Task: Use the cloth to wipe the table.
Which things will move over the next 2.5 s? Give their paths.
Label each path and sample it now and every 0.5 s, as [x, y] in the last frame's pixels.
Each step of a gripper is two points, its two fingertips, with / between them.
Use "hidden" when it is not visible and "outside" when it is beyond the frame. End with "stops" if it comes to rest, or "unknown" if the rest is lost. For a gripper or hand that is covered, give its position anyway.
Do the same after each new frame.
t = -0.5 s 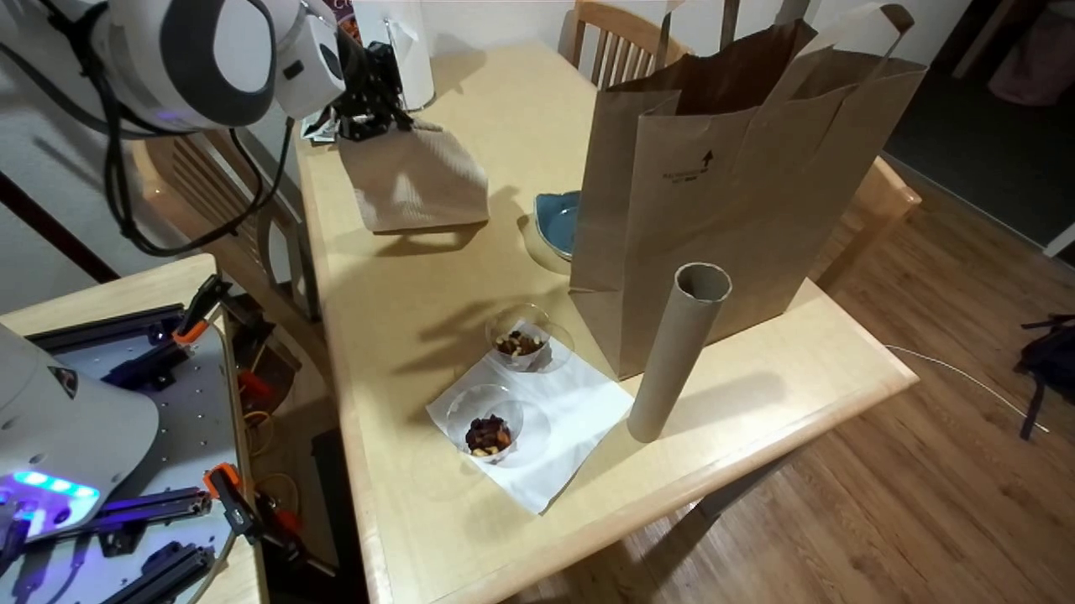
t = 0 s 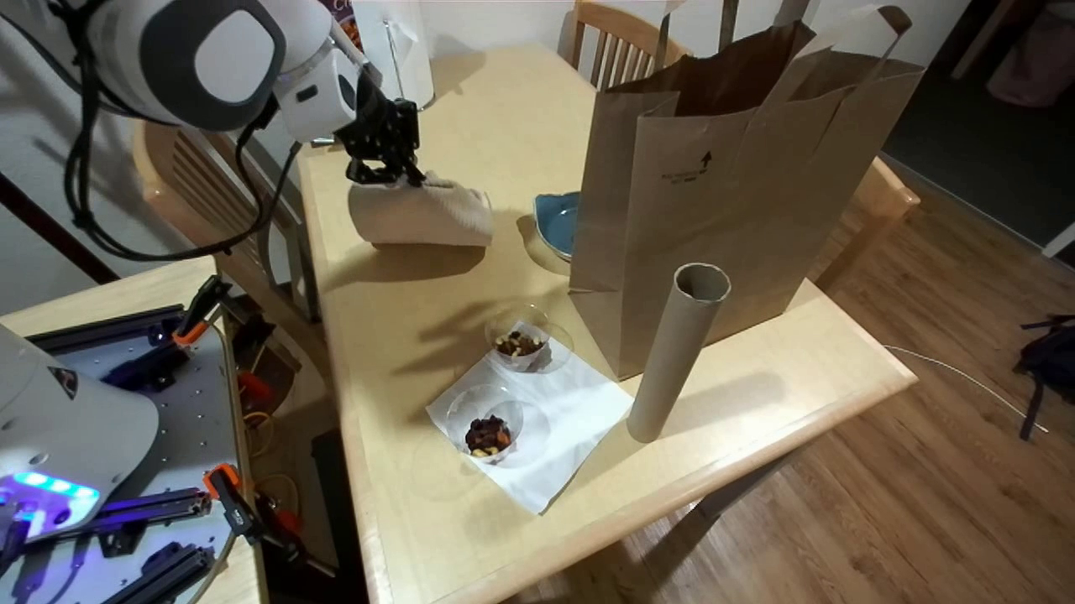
white cloth: [420, 211] [418, 218] [437, 246] [448, 284] [448, 308] [448, 309]
gripper: [417, 183]/[418, 181] [409, 192]/[411, 190] [426, 205]/[428, 203] [448, 275]/[450, 272] [416, 337]/[442, 312] [393, 301]/[438, 252]

